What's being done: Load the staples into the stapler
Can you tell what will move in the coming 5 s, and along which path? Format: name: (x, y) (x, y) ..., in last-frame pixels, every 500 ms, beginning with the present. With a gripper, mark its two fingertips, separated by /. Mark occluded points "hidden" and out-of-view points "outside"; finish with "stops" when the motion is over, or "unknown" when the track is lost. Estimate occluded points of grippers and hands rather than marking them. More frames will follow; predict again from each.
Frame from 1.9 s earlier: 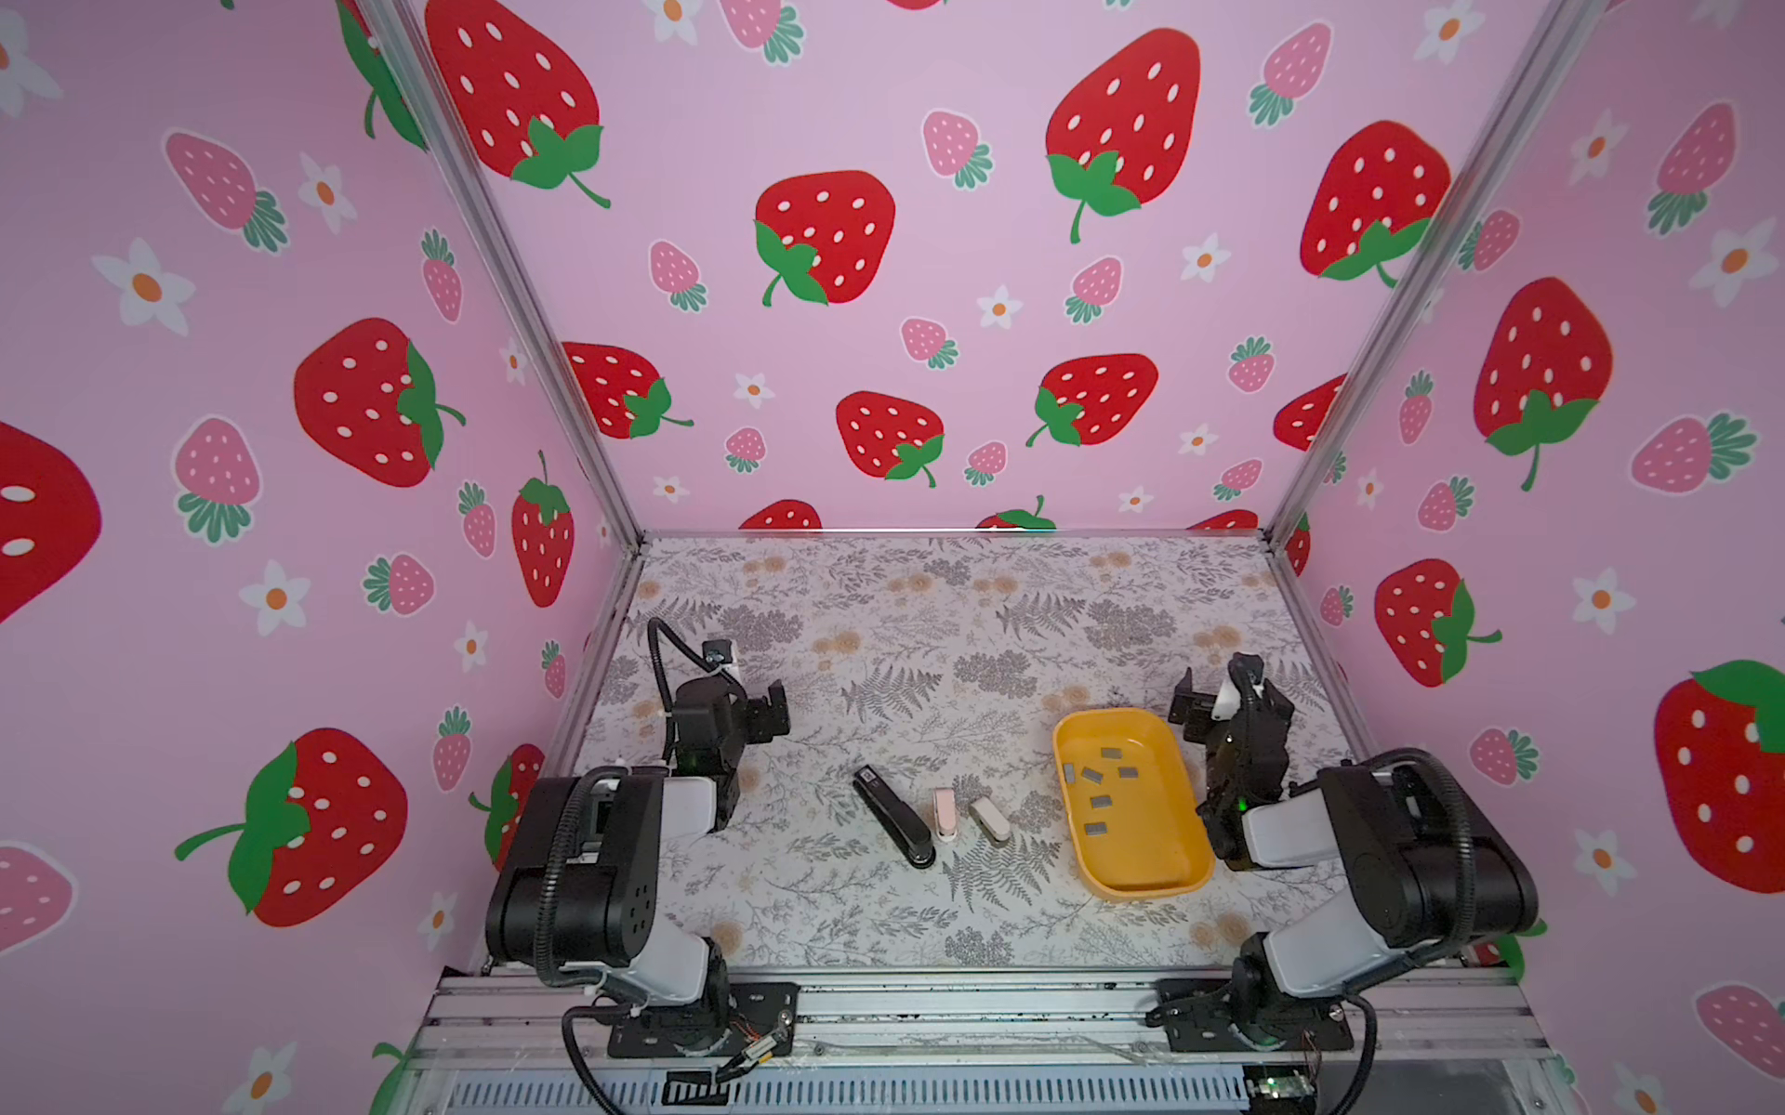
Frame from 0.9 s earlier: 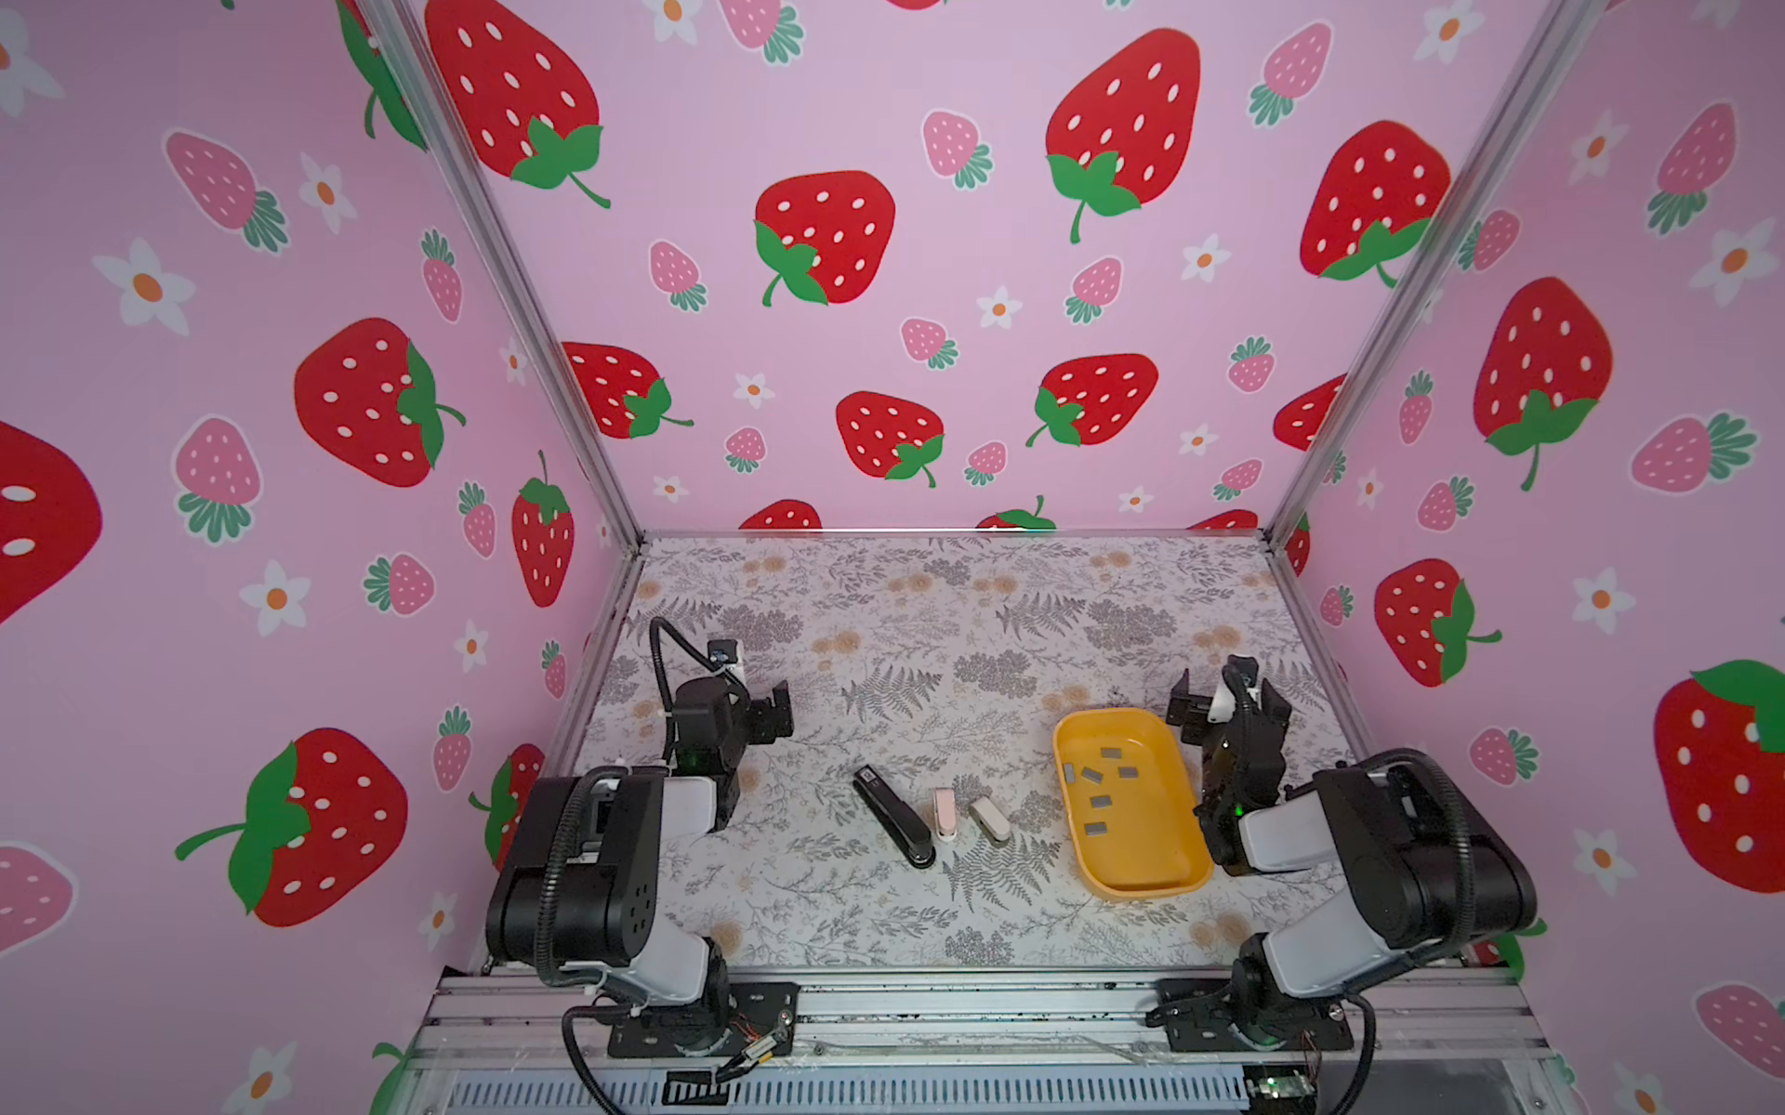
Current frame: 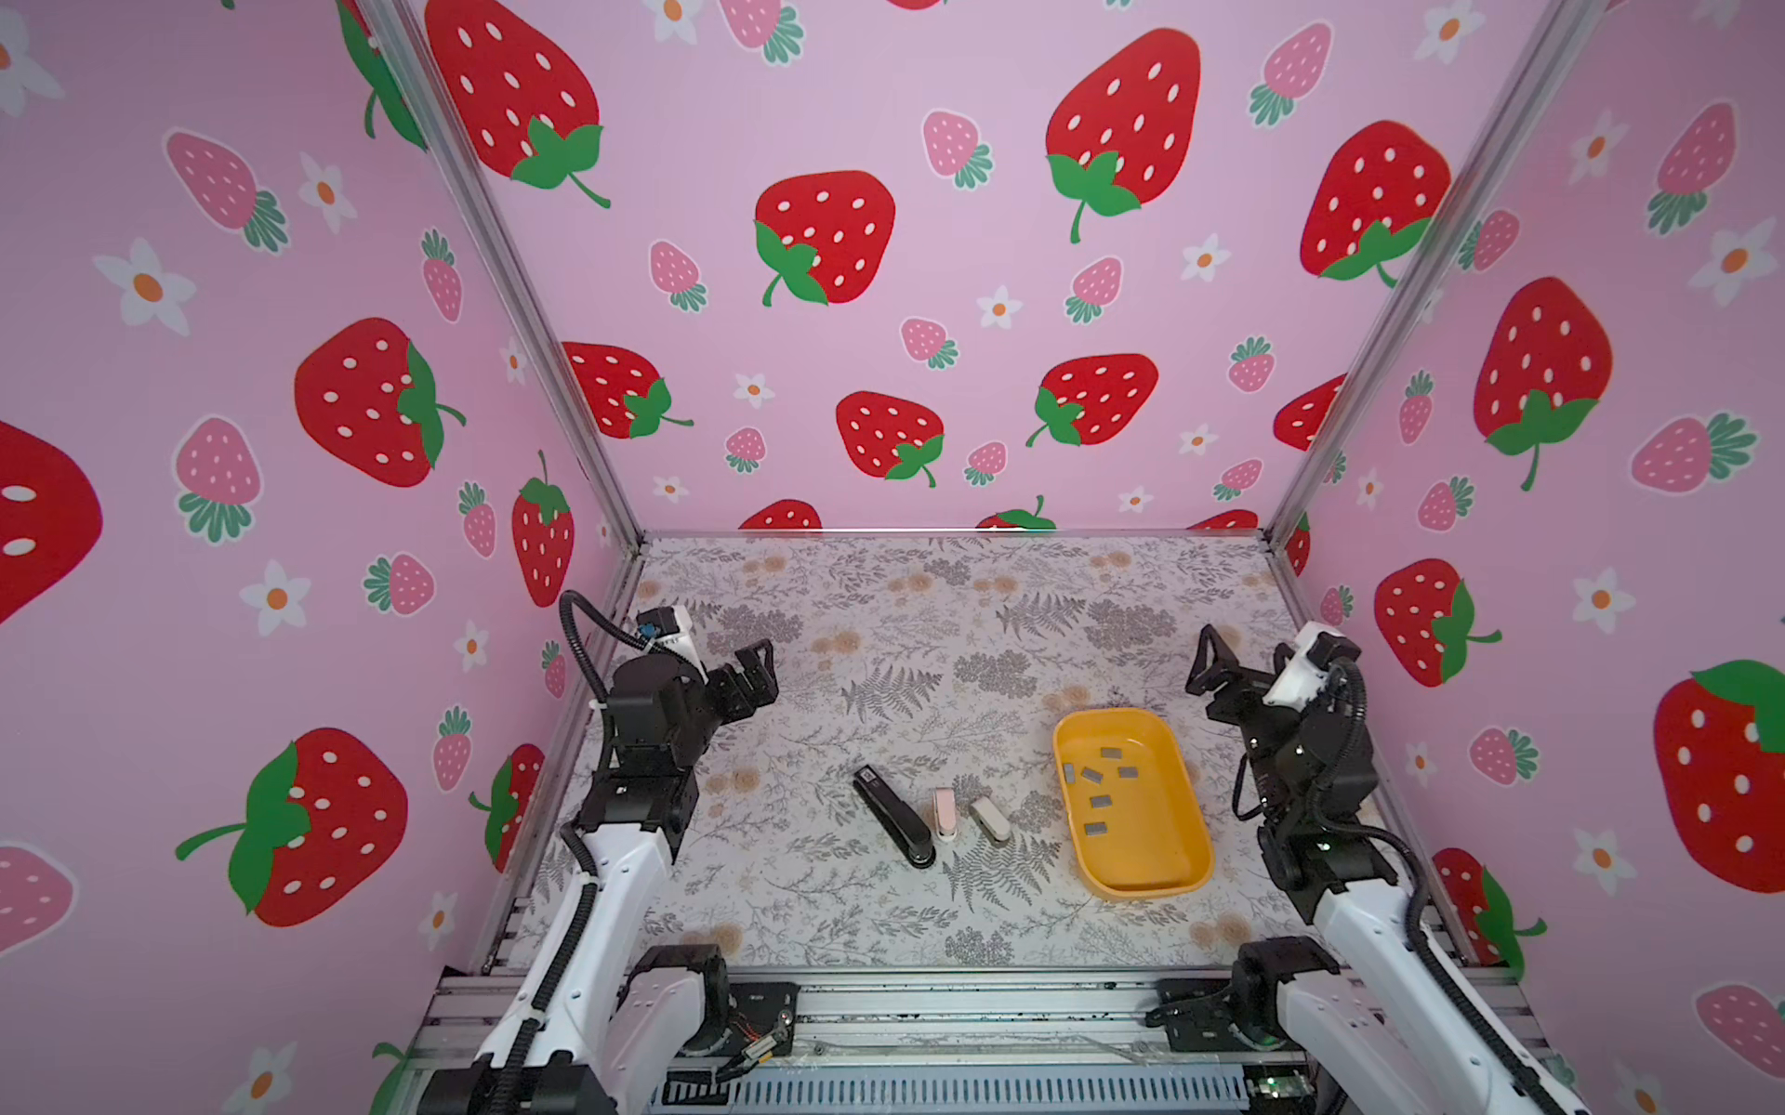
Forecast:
black stapler: (892, 814) (892, 814) (892, 814) (892, 814) (892, 814) (892, 814) (892, 814) (892, 814) (892, 814) (895, 797) (923, 775)
left gripper: (767, 641)/(739, 652) (748, 560)/(711, 552) (826, 613)/(784, 619) (865, 749)/(836, 740) (875, 845)/(883, 814) (880, 852)/(906, 818) (881, 846)/(916, 815) (884, 840)/(915, 814) (887, 833)/(909, 814) (884, 820)/(906, 800) (923, 806)/(912, 780)
right gripper: (1208, 624)/(1244, 649) (1183, 672)/(1219, 697) (1196, 697)/(1233, 725) (1189, 699)/(1227, 725) (1181, 693)/(1220, 721) (1193, 700)/(1232, 730) stops

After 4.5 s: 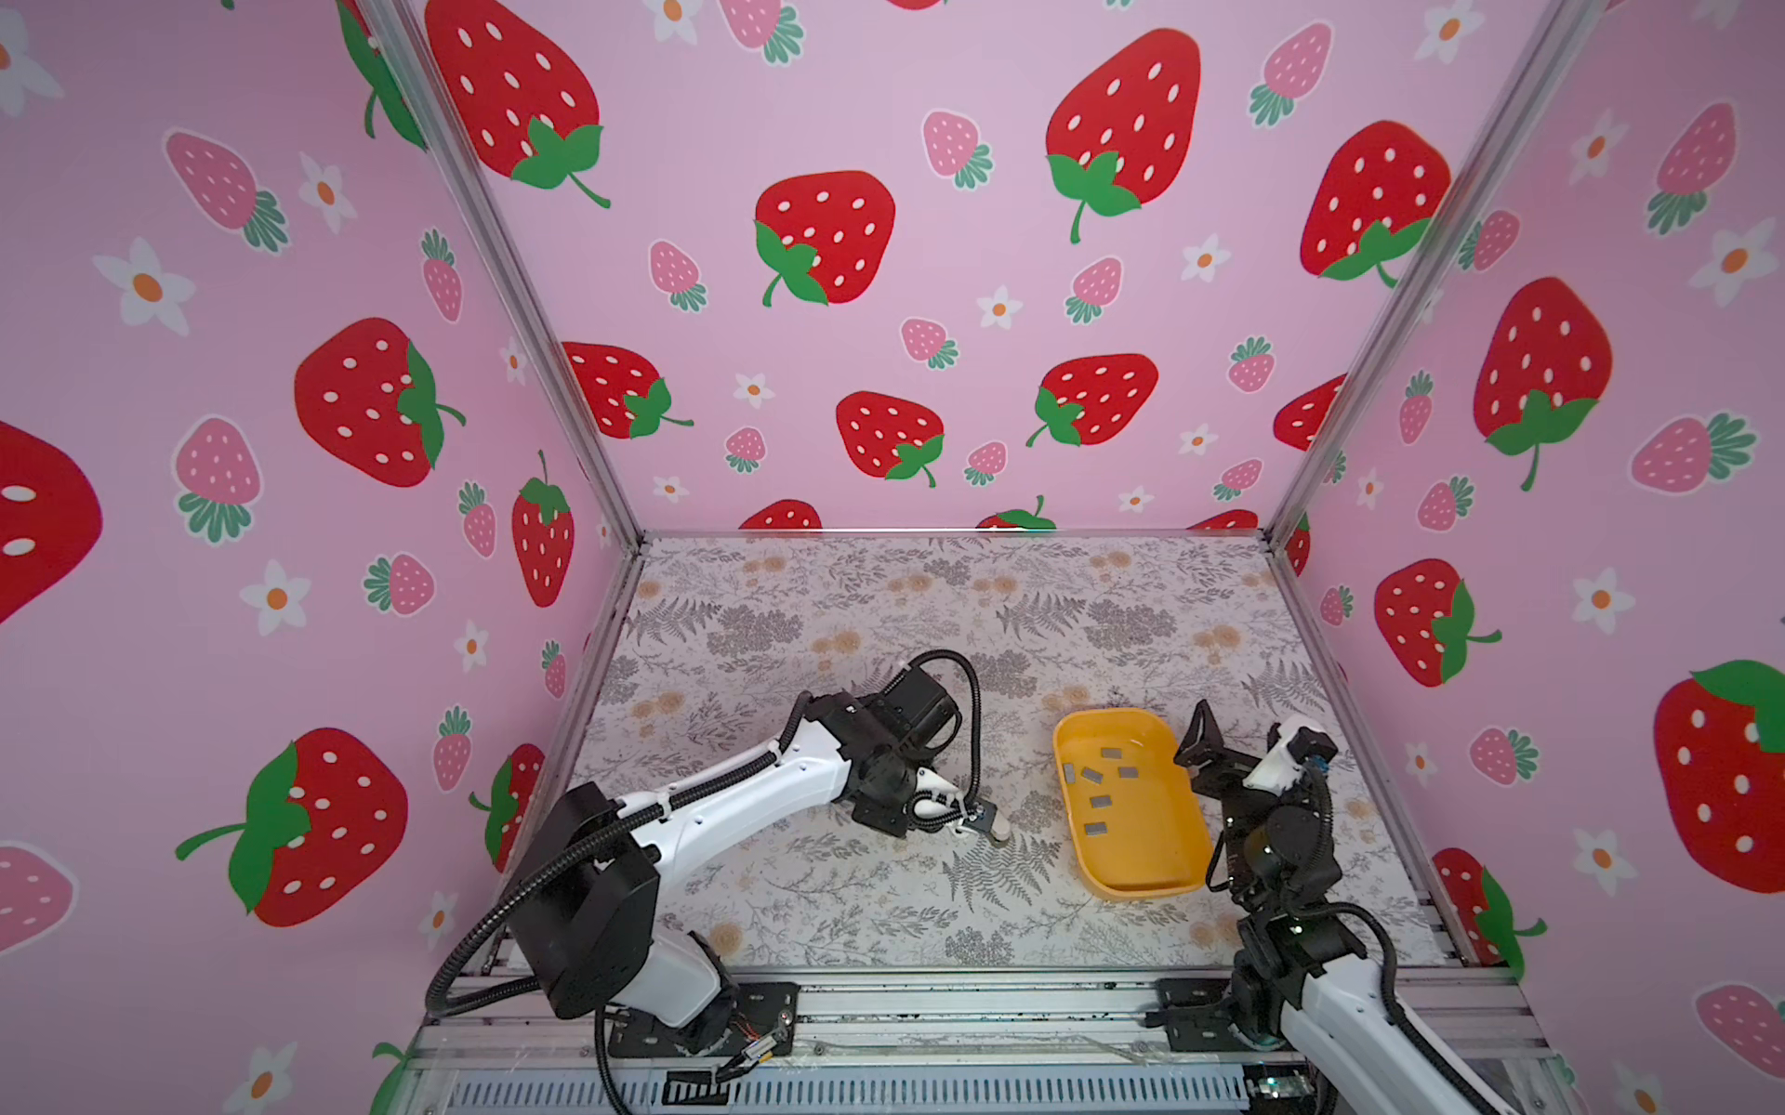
black stapler: (895, 797) (923, 775) (915, 778) (915, 778) (921, 778) (932, 786) (943, 794) (945, 795) (941, 799) stops
left gripper: (884, 820)/(906, 800) (923, 806)/(912, 780) (909, 814)/(892, 789) (901, 811)/(884, 789) (902, 817)/(885, 795) (914, 821)/(898, 797) (926, 825)/(912, 800) (928, 826)/(914, 801) (924, 830)/(910, 805) stops
right gripper: (1202, 700)/(1244, 733) (1202, 700)/(1244, 733) (1196, 702)/(1236, 733) (1116, 683)/(1171, 680) (1003, 742)/(1050, 722) (990, 743)/(1026, 725) (976, 744)/(1001, 728) (975, 748)/(998, 729) (971, 752)/(994, 735) (964, 755)/(984, 738) (958, 755)/(973, 736)

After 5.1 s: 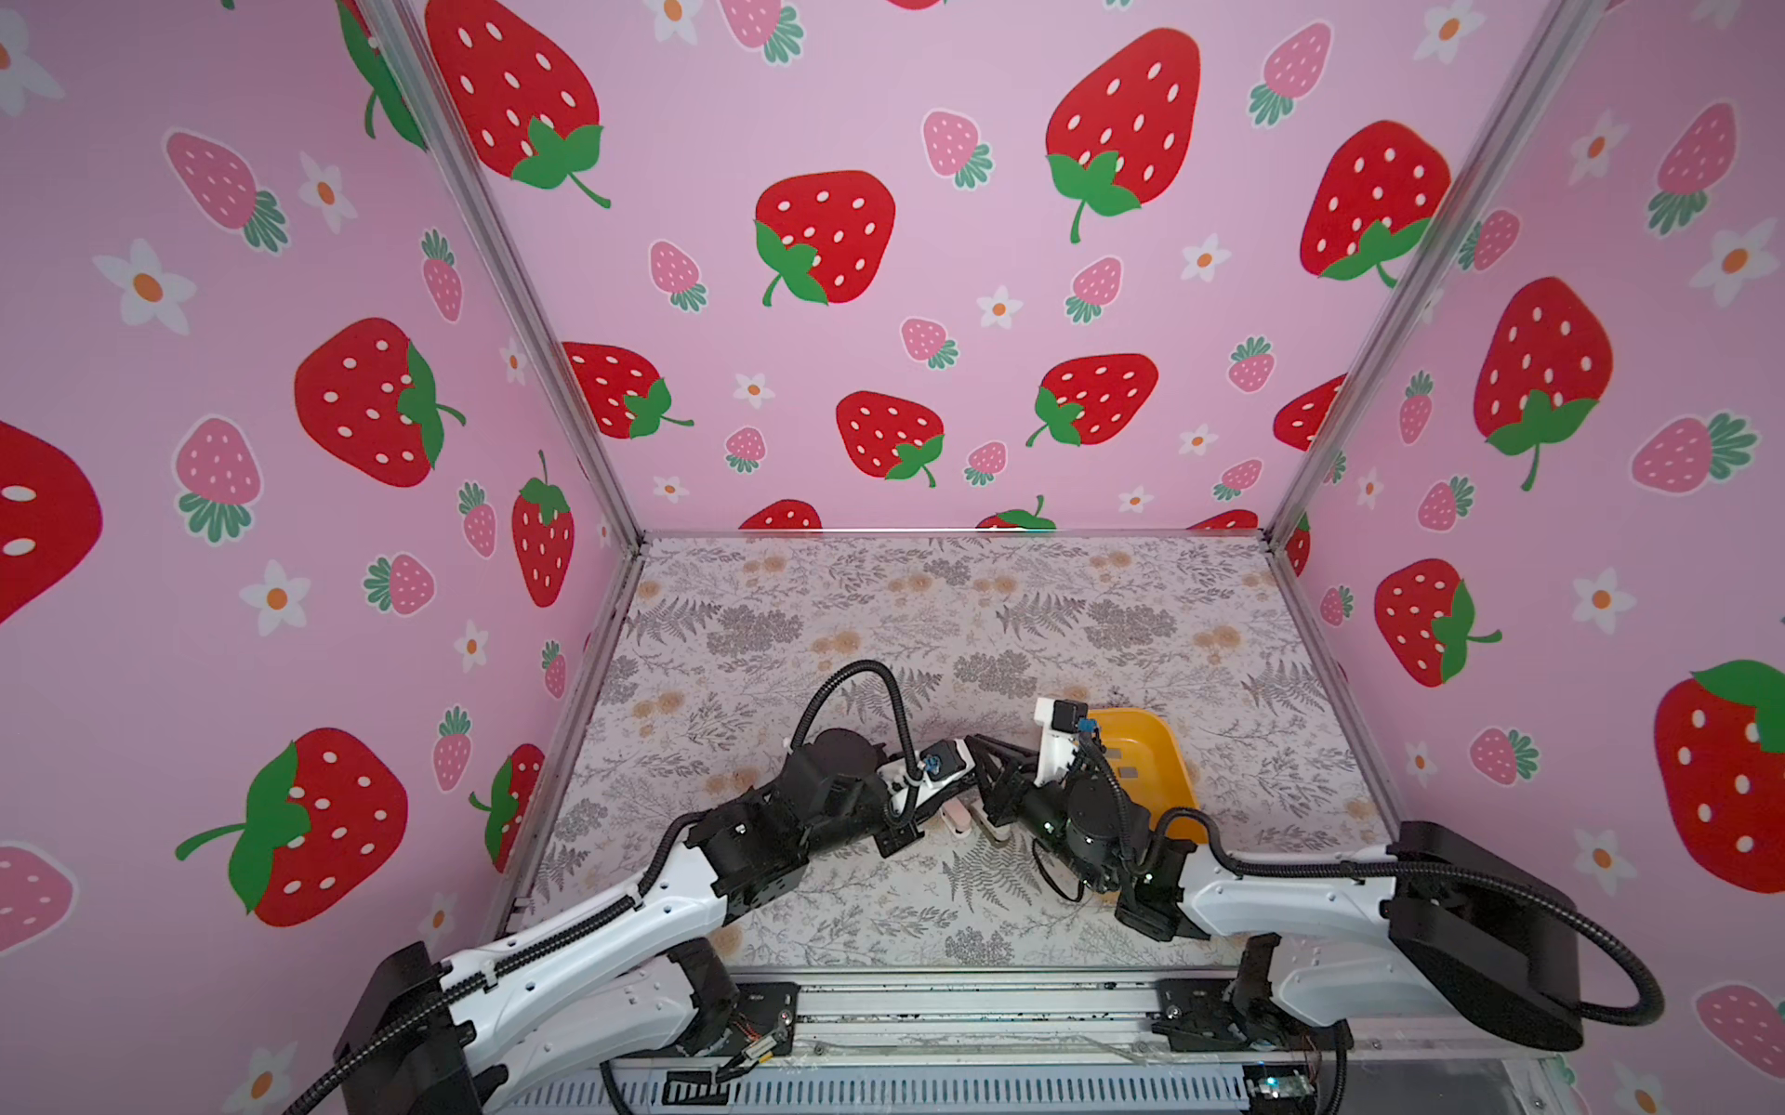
black stapler: (929, 806) (923, 808) (932, 803) (940, 808) (938, 824) (936, 840) (934, 853) stops
right gripper: (957, 755)/(971, 736) (951, 761)/(959, 739) (976, 772)/(987, 741) (999, 764)/(1004, 733) (988, 781)/(995, 746) (977, 798)/(986, 759) (968, 814)/(979, 772) (962, 835)/(974, 796) (952, 855)/(964, 823) (946, 861)/(956, 832) (940, 865)/(948, 840)

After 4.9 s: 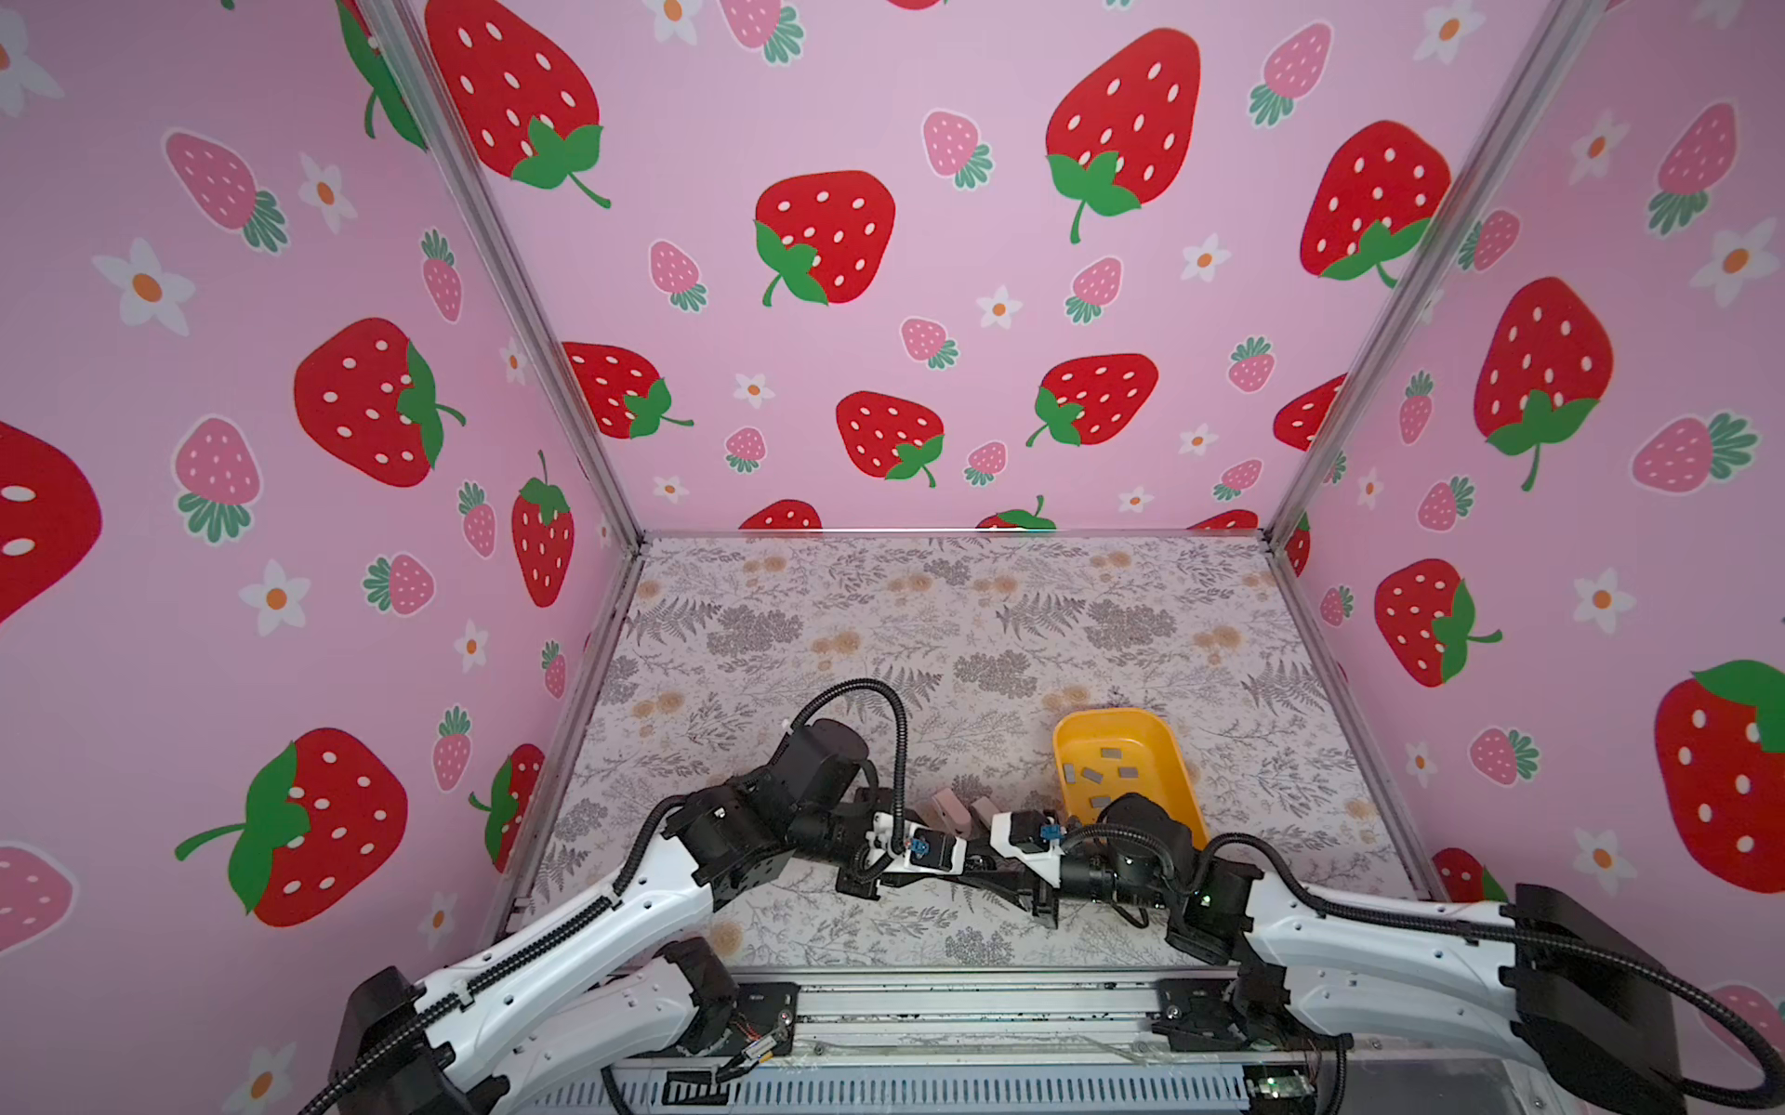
black stapler: (934, 856) (930, 854) (926, 853) (929, 853) (934, 851) (948, 831) (949, 793) (915, 760) (893, 757) (879, 762) (870, 765)
left gripper: (901, 867)/(906, 836) (898, 864)/(902, 833) (894, 861)/(897, 830) (884, 855)/(885, 826) (876, 845)/(875, 818) (879, 775)/(848, 759) (850, 710)/(802, 710) (798, 707)/(761, 723) (780, 735)/(744, 755) stops
right gripper: (943, 864)/(951, 839) (932, 866)/(941, 842) (926, 868)/(935, 846) (950, 876)/(958, 854) (979, 883)/(987, 861) (1014, 872)/(1024, 853) (1002, 836)/(1015, 818) (946, 802)/(964, 787) (912, 801)/(932, 789) (893, 811)/(912, 802) (880, 817)/(901, 808)

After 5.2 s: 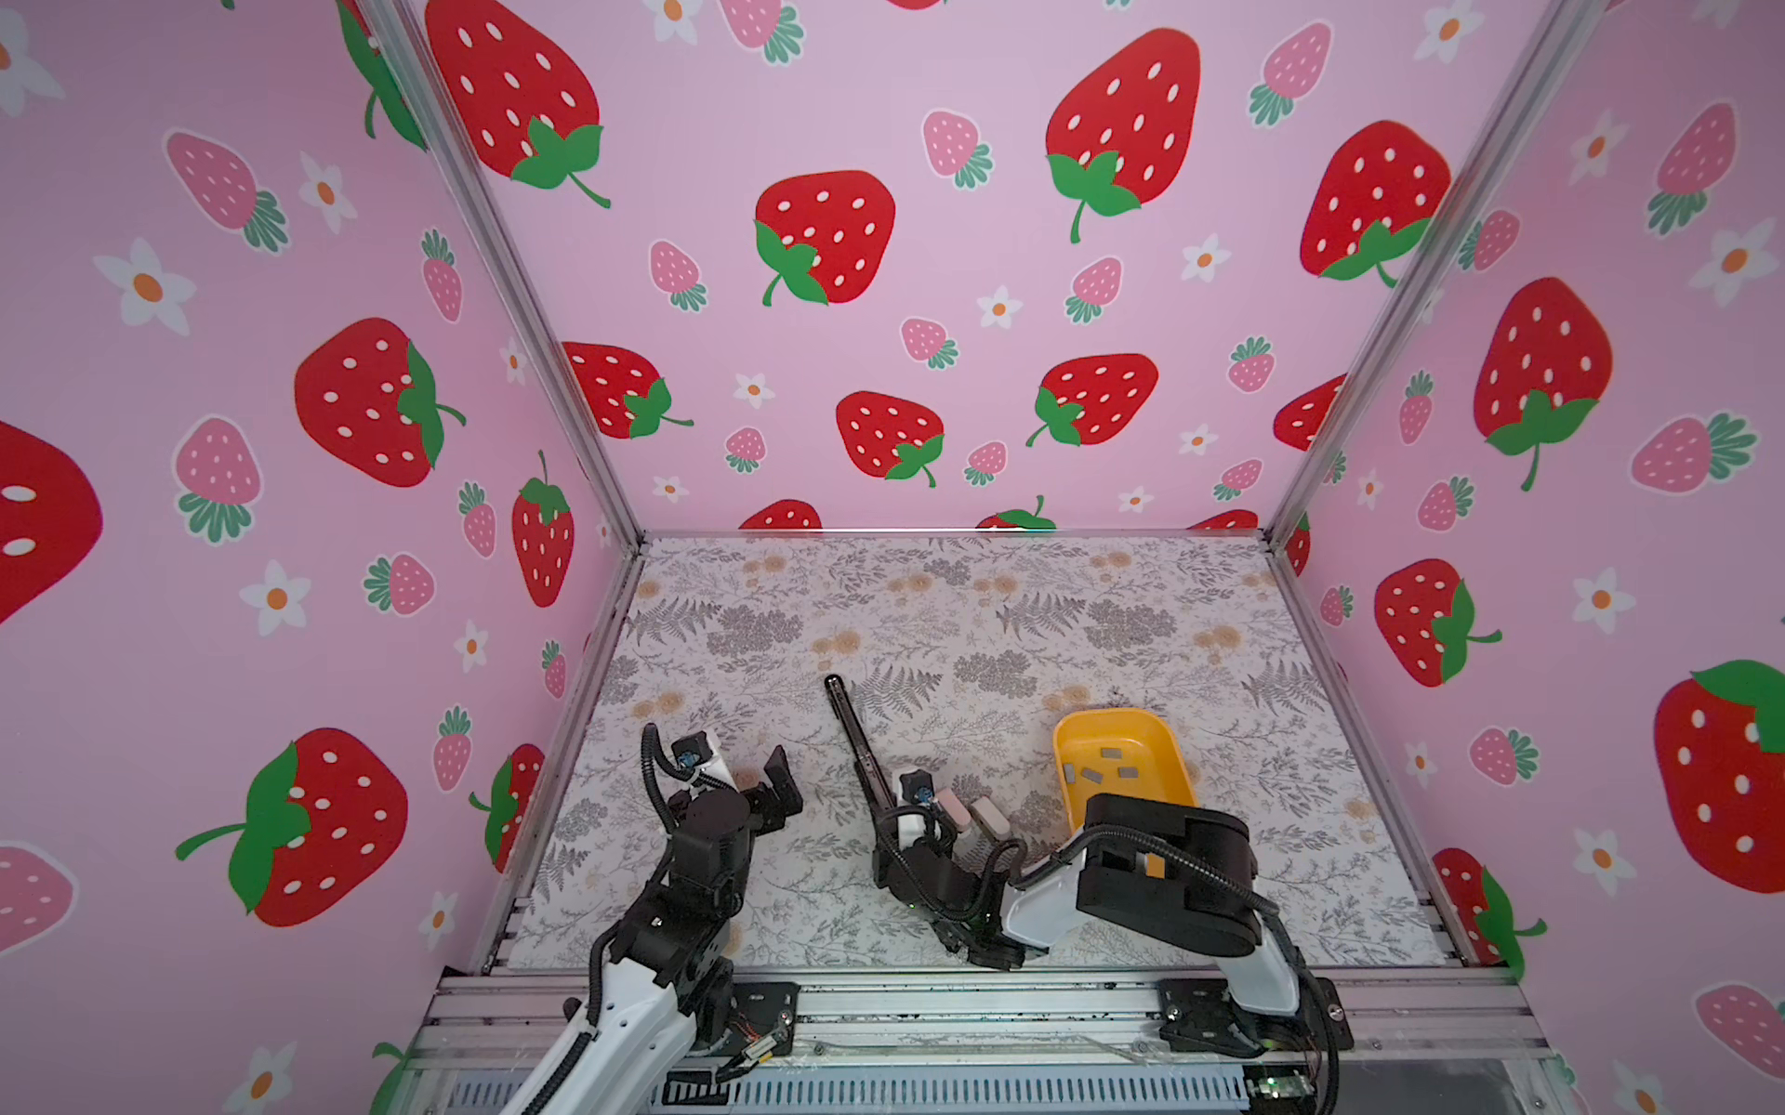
small pink stapler: (951, 811) (951, 811) (951, 811) (951, 811) (951, 811) (951, 811) (951, 811) (951, 811) (950, 799) (948, 778) (932, 775)
left gripper: (781, 744)/(745, 764) (794, 744)/(757, 762) (806, 744)/(770, 761) (873, 691)/(828, 698) (914, 792)/(918, 764) (940, 847)/(962, 803) (940, 842)/(968, 803) (943, 831)/(965, 806) (942, 815)/(959, 797) (940, 797)/(954, 778) (929, 794)/(920, 775)
right gripper: (876, 817)/(898, 808) (962, 765)/(994, 762) (1049, 714)/(1090, 716) (1070, 737)/(1111, 733) (1094, 733)/(1140, 731) (1096, 736)/(1143, 733) (1096, 736)/(1143, 733) (1096, 736)/(1143, 733) (1098, 735)/(1146, 732) (1102, 733)/(1149, 730) (1063, 728)/(1116, 711)

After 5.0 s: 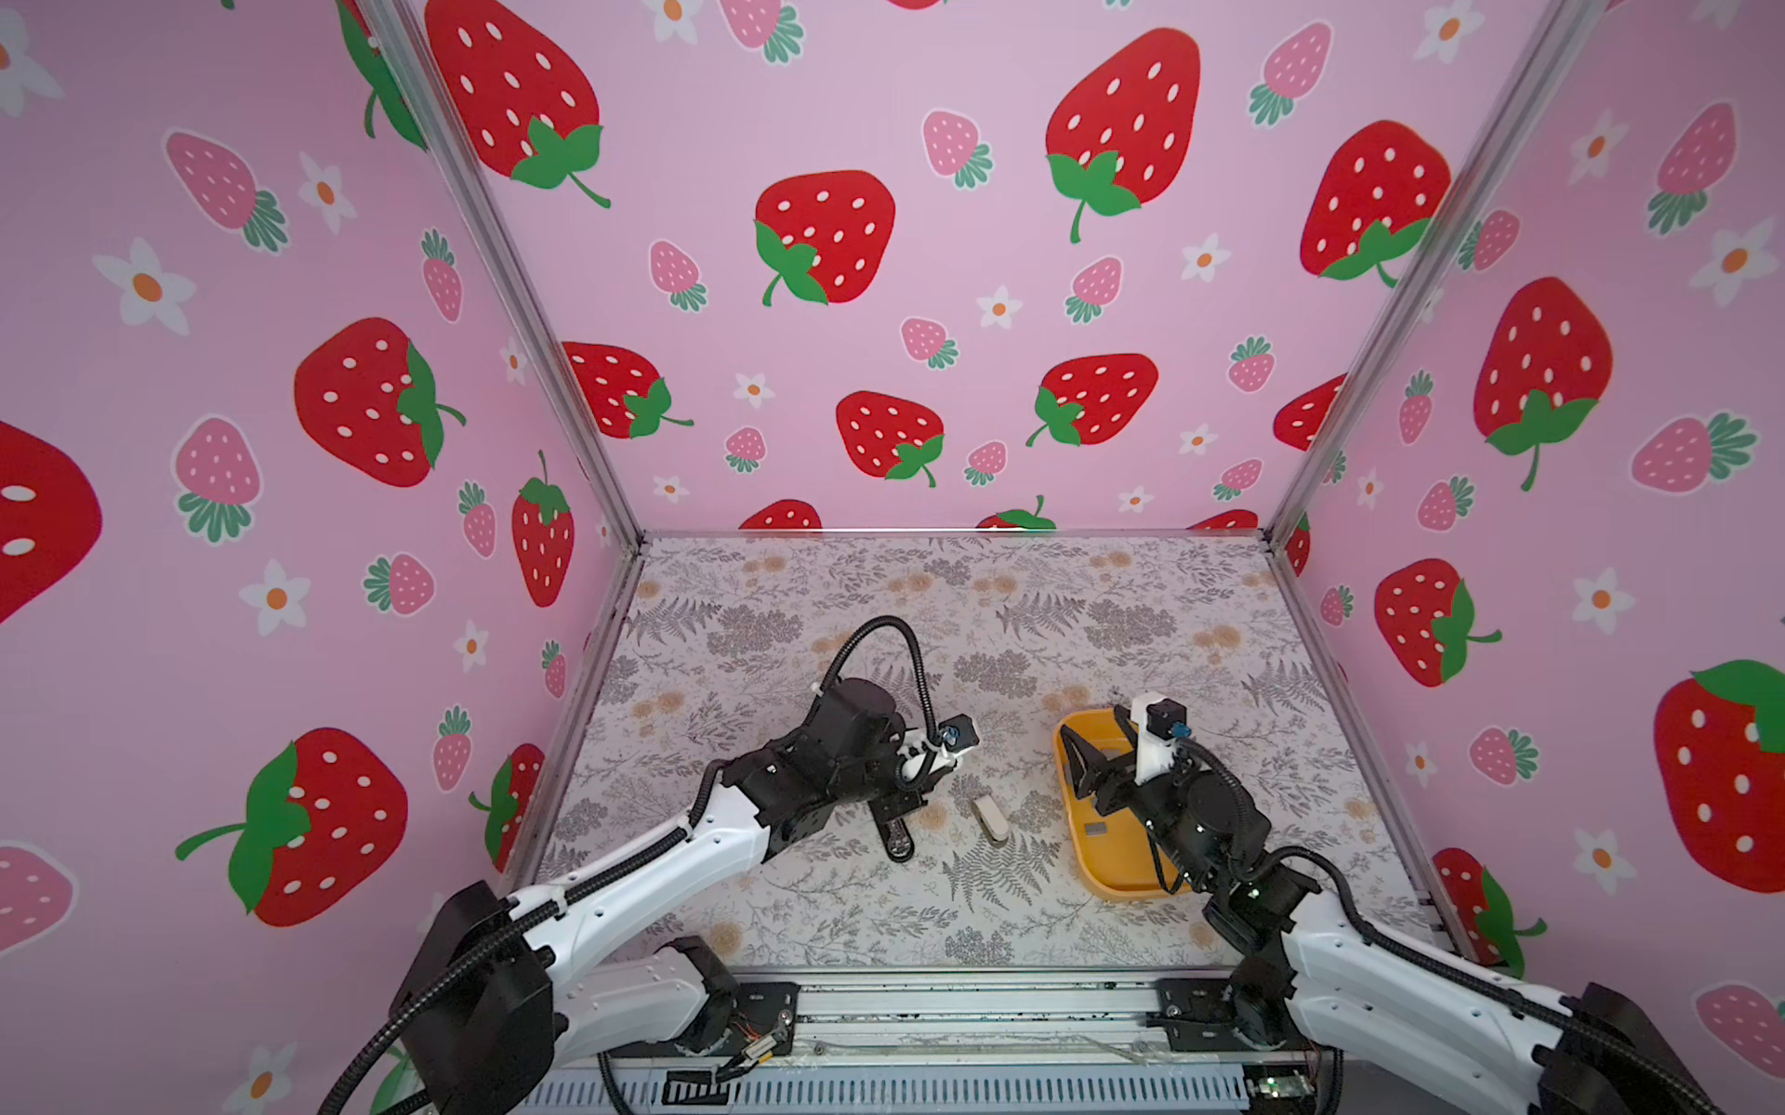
right gripper: (1063, 728)/(1116, 711) (962, 765)/(1000, 735) (942, 747)/(971, 721) (948, 747)/(973, 716) (949, 746)/(974, 717) (950, 744)/(976, 721) (945, 752)/(973, 730) (942, 751)/(968, 729) (939, 748)/(964, 726) stops

